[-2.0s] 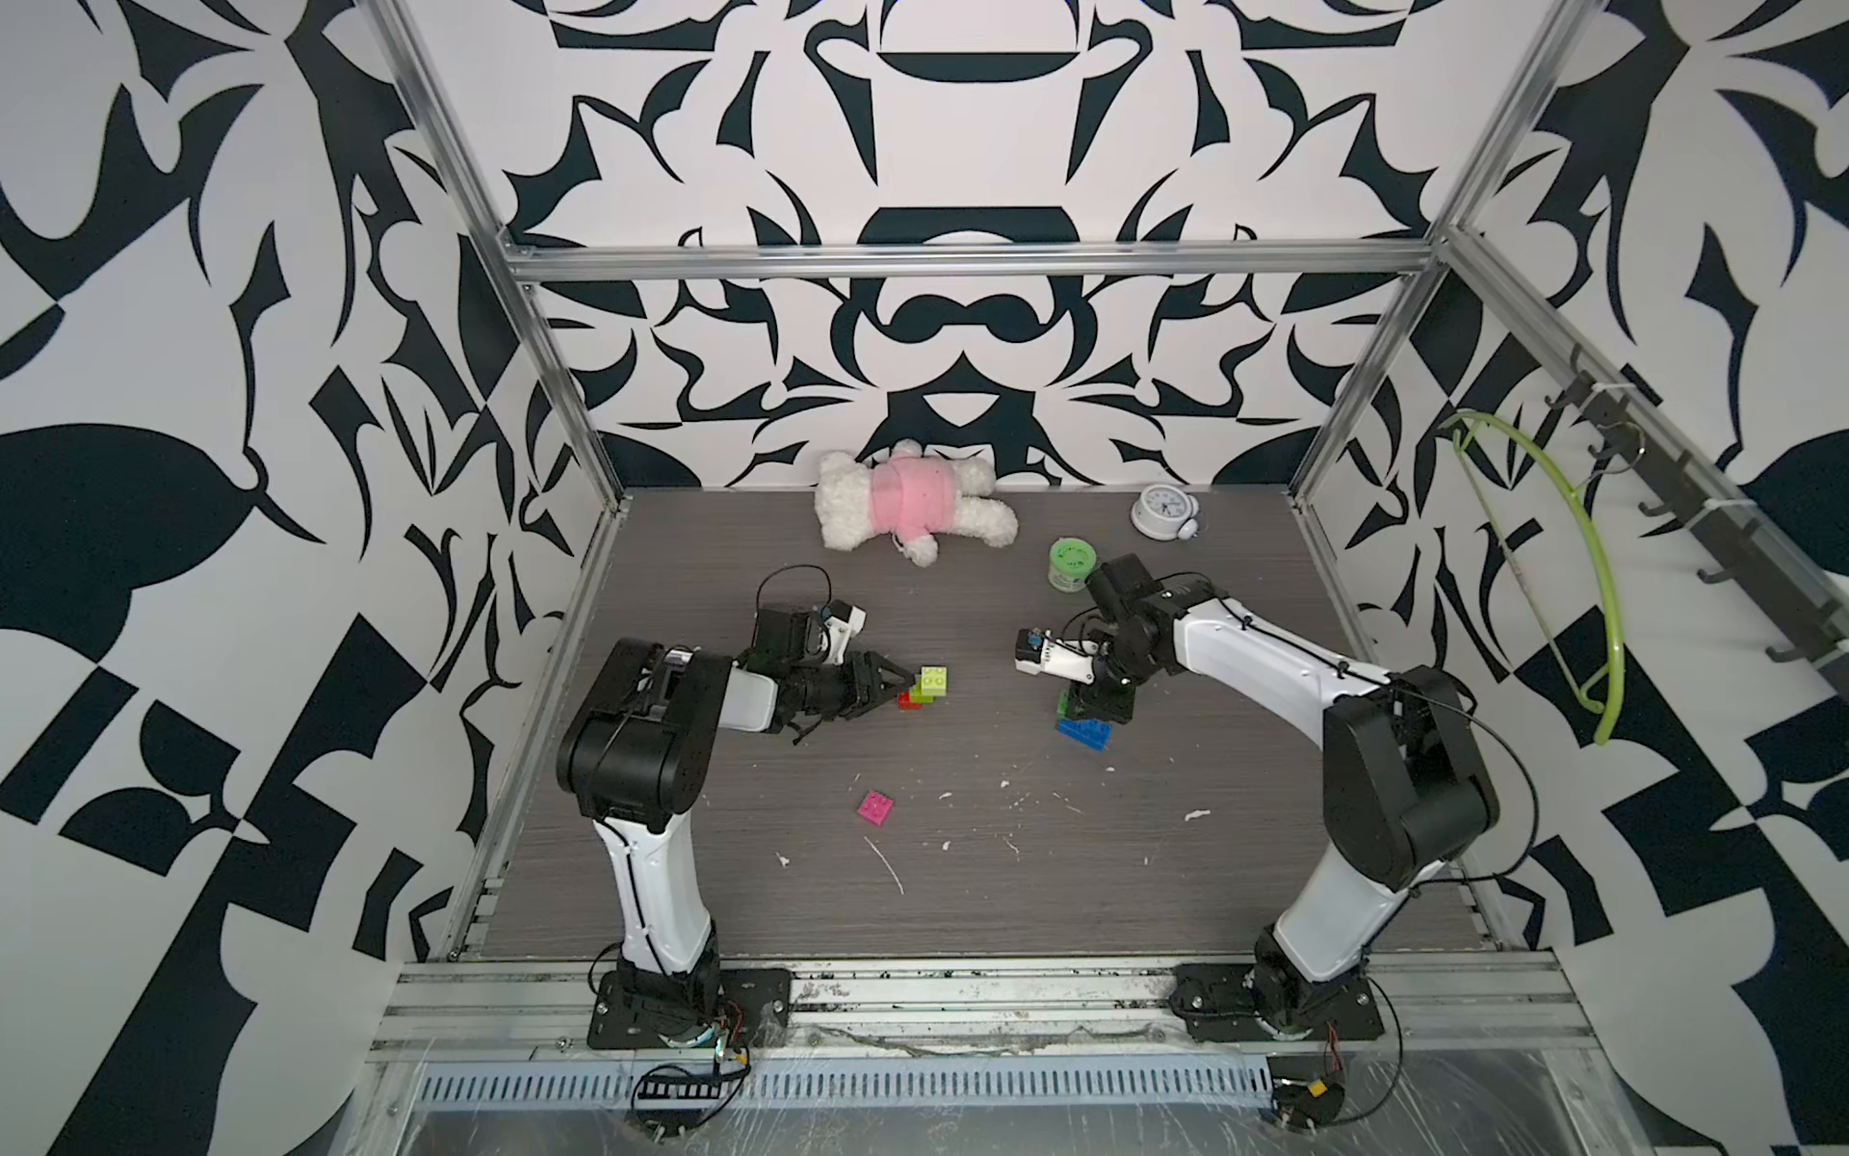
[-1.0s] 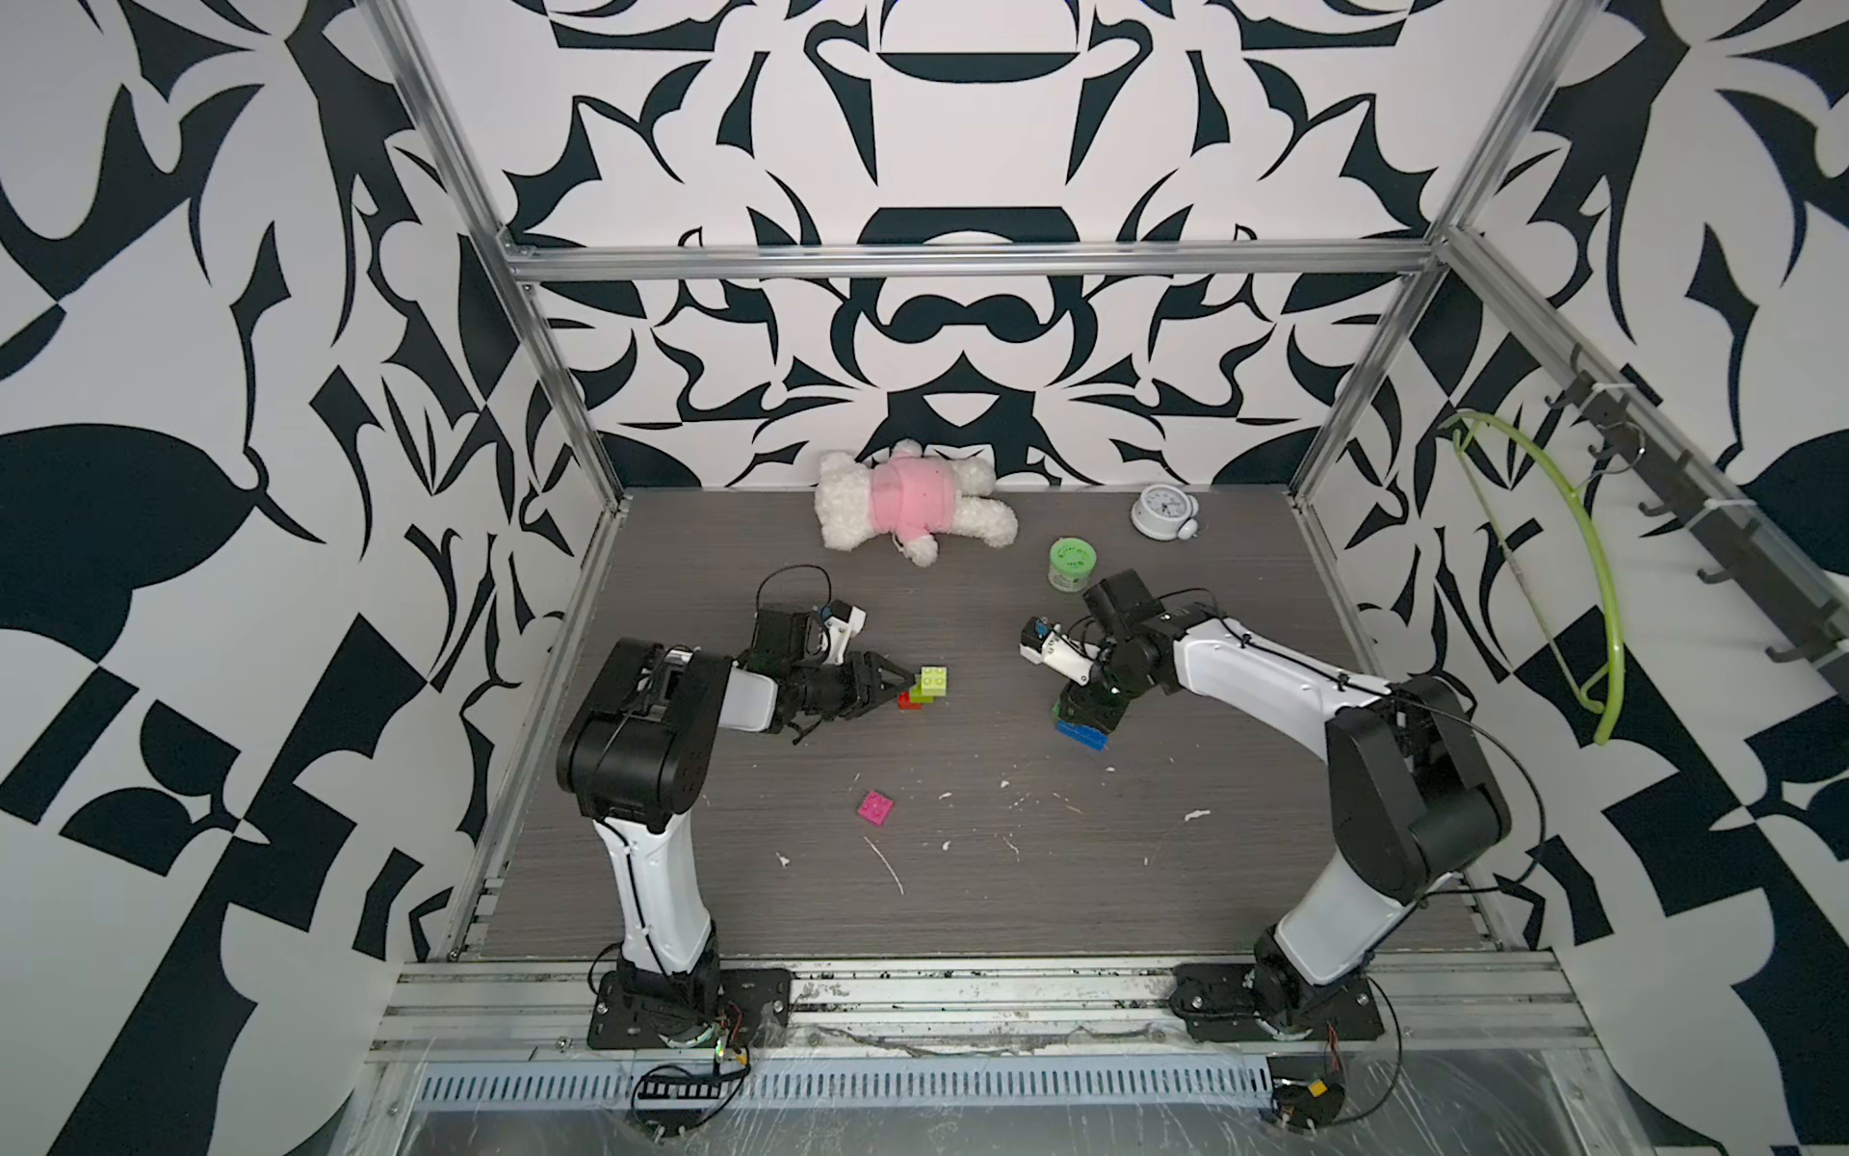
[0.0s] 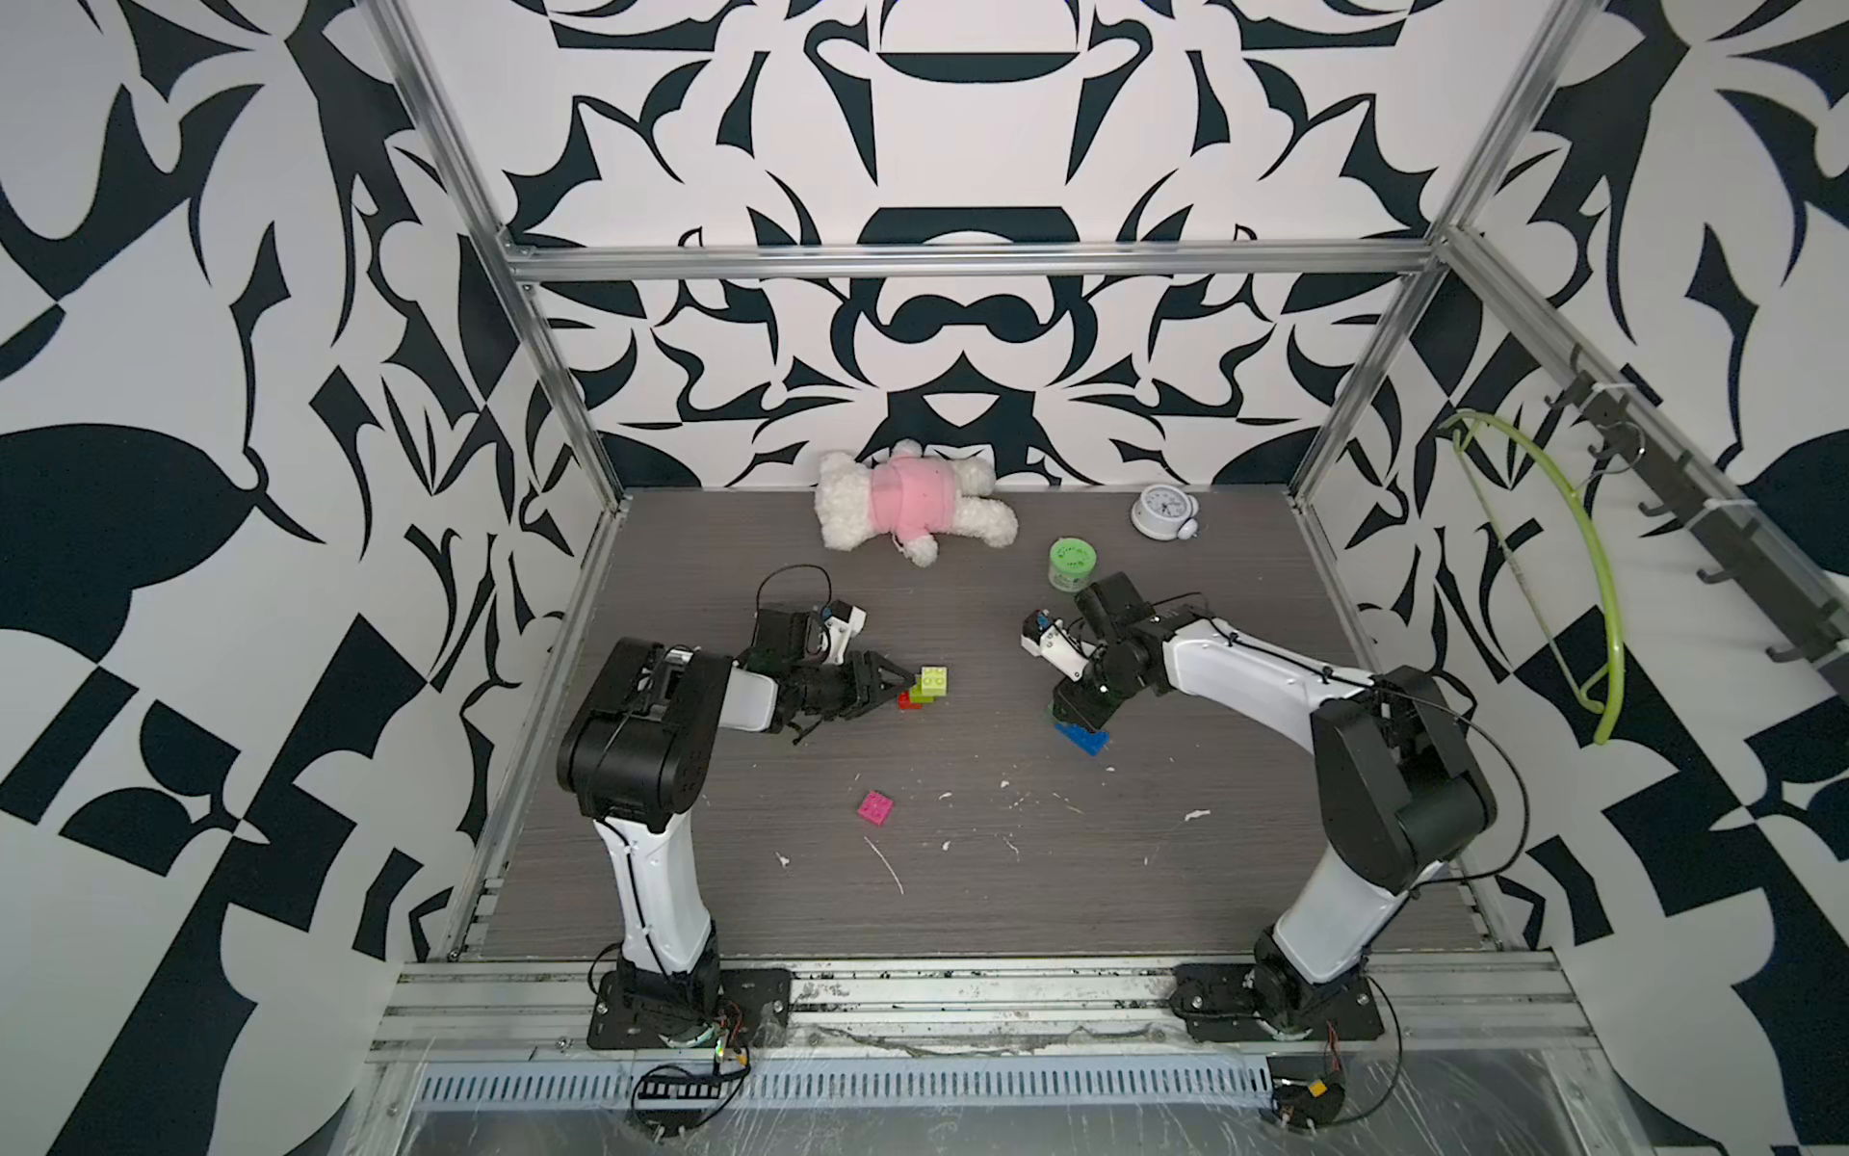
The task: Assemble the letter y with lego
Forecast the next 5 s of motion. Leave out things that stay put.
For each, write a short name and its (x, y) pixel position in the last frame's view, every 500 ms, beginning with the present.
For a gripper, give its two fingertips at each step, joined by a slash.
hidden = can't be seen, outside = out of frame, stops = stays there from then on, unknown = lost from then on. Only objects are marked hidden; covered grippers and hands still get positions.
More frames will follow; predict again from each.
green and blue lego piece: (1078, 728) (1071, 735) (1052, 741) (1029, 747) (1006, 753) (965, 756) (952, 763) (957, 771) hidden hidden hidden
right gripper: (1057, 720)/(1081, 708) (1051, 726)/(1074, 715) (1033, 733)/(1056, 721) (1012, 740)/(1035, 727) (991, 747)/(1014, 733) (951, 753)/(968, 737) (938, 765)/(952, 746) (945, 781)/(961, 755) (917, 818)/(936, 792) (881, 838)/(903, 815) (865, 829)/(887, 807)

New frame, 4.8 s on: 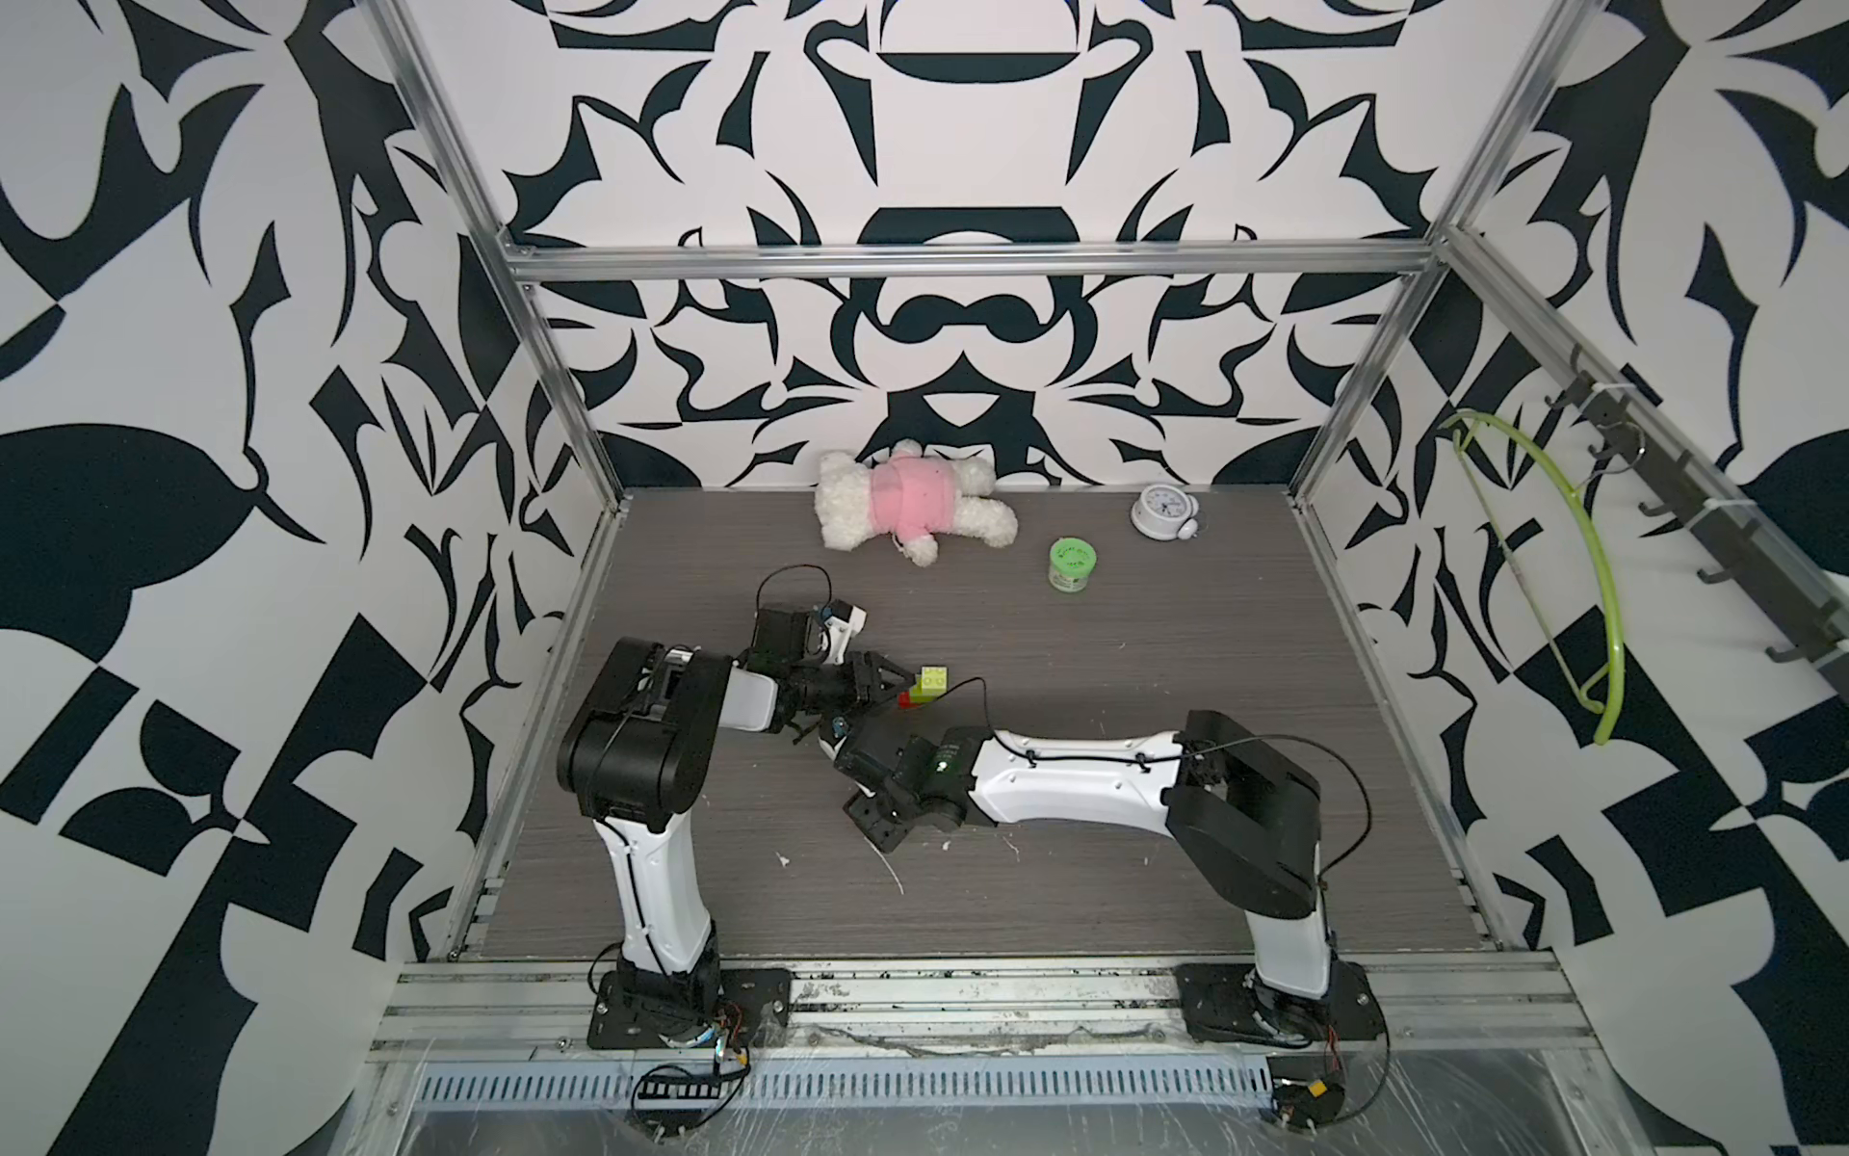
pink lego brick: hidden hidden (1003, 725) hidden (1063, 786) (1063, 792) hidden hidden hidden hidden hidden
right gripper: (864, 829)/(887, 806) (867, 829)/(887, 809) (972, 763)/(990, 743) (1062, 782)/(1077, 762) (1054, 784)/(1073, 766) (1051, 784)/(1075, 766) (1050, 801)/(1074, 780) (1054, 801)/(1072, 780) (1049, 800)/(1066, 780) (1009, 795)/(1025, 775) (981, 791)/(994, 770)

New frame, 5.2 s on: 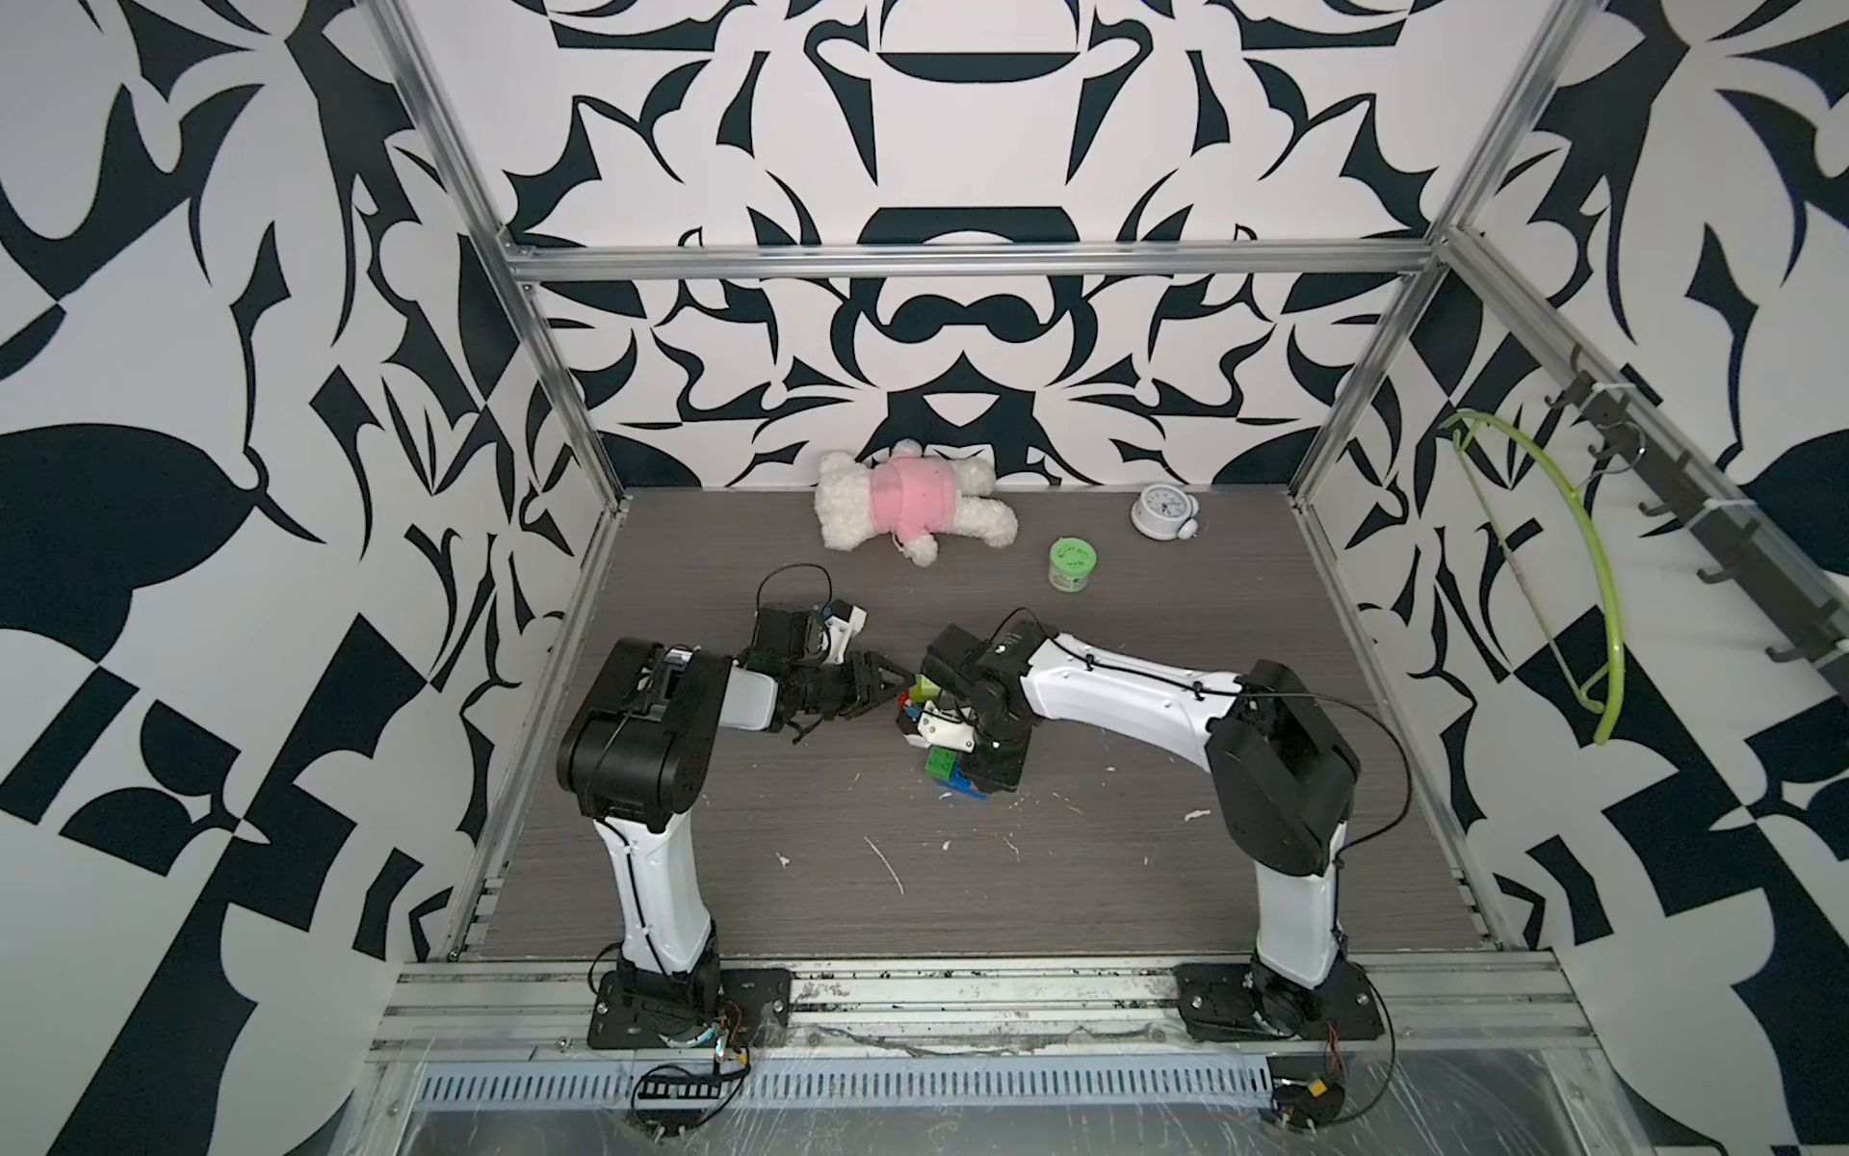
green and blue lego piece: (959, 772) (959, 774) (959, 777) (959, 777) (958, 776) (956, 775) (956, 775) (956, 775) (956, 775) (958, 763) (950, 711)
right gripper: (979, 789)/(991, 769) (979, 791)/(991, 771) (979, 792)/(991, 772) (977, 792)/(989, 772) (973, 794)/(985, 768) (974, 786)/(985, 757) (974, 801)/(987, 770) (968, 799)/(981, 769) (963, 793)/(973, 766) (964, 779)/(972, 753) (958, 725)/(964, 699)

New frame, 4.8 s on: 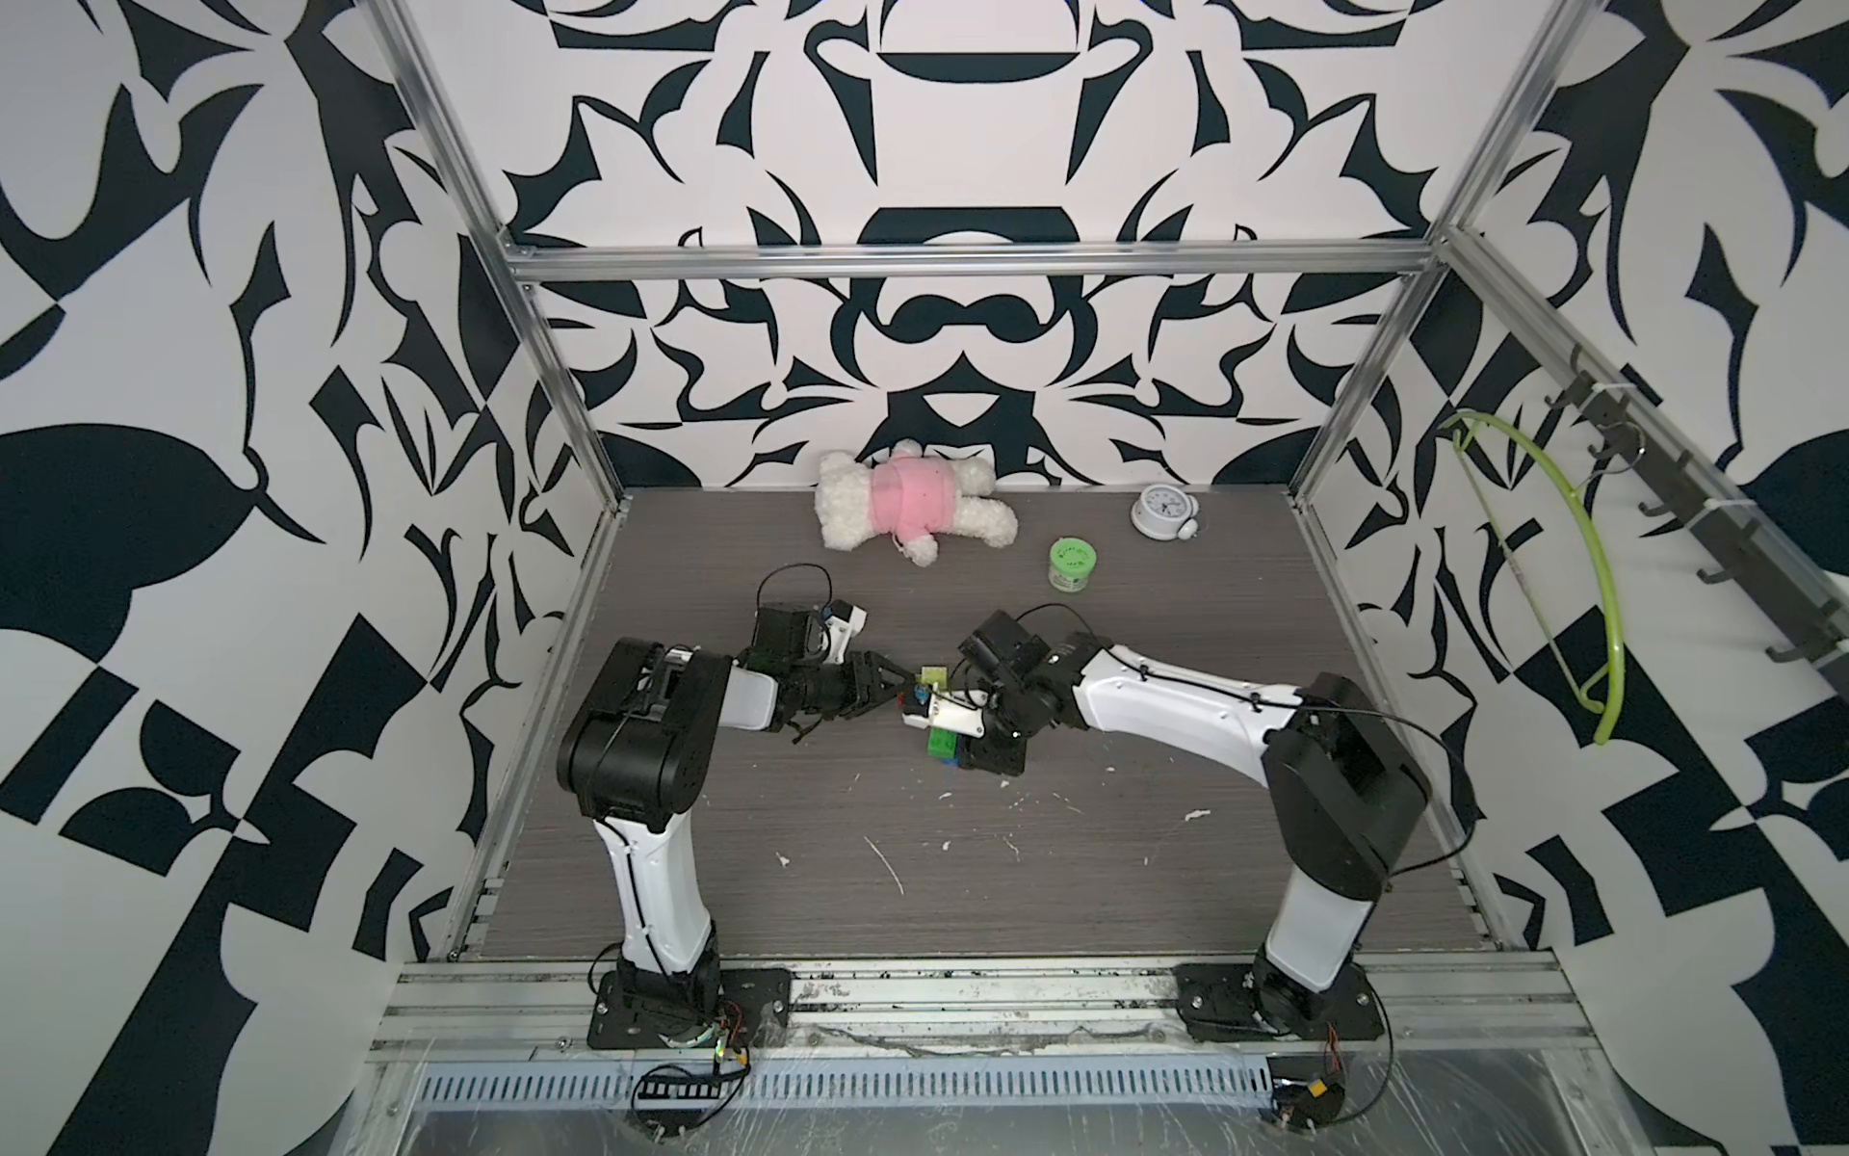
green and blue lego piece: (959, 751) (936, 650) (934, 665) stops
right gripper: (965, 766)/(974, 740) (948, 665)/(951, 639) (945, 677)/(948, 651) stops

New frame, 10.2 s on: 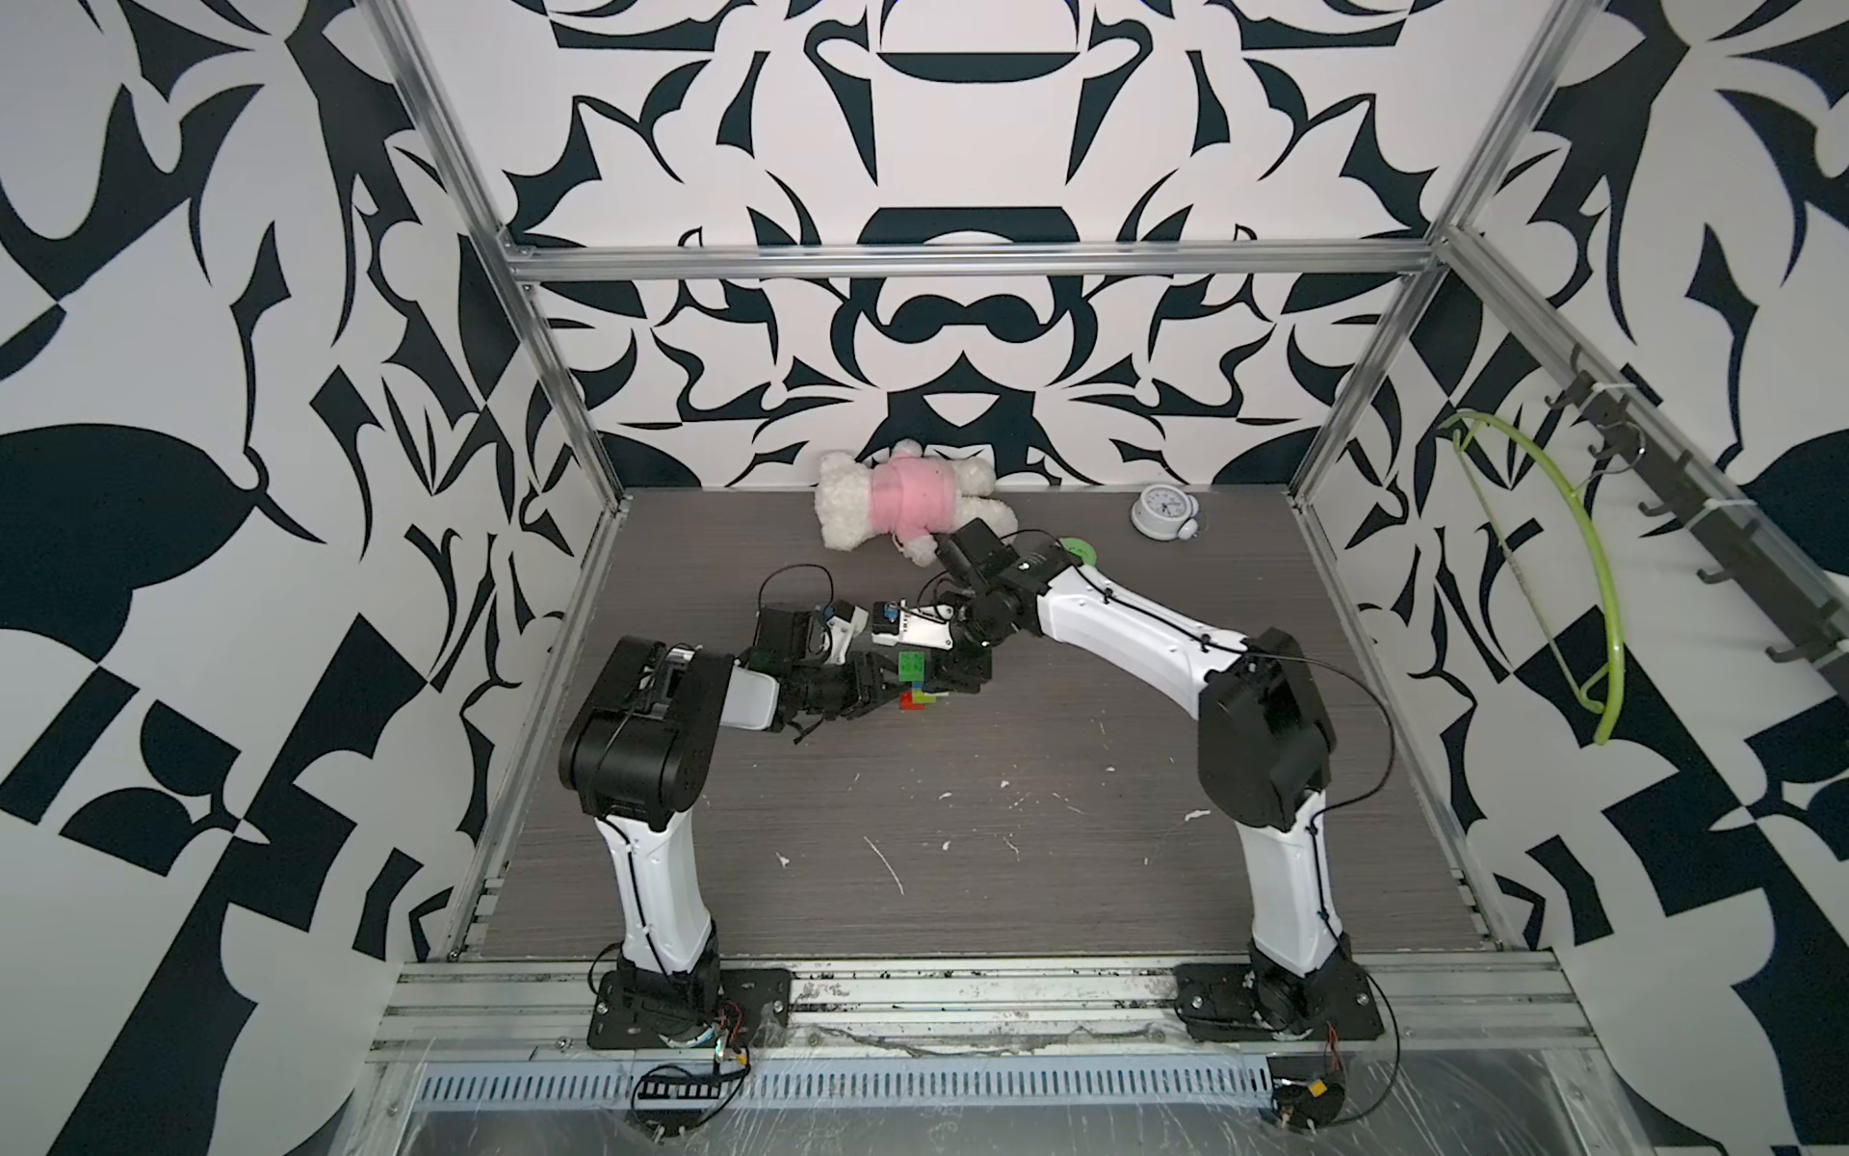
right gripper: (936, 691)/(942, 653) (974, 683)/(985, 664) (966, 685)/(977, 667) (949, 695)/(958, 674) (939, 698)/(947, 676) stops

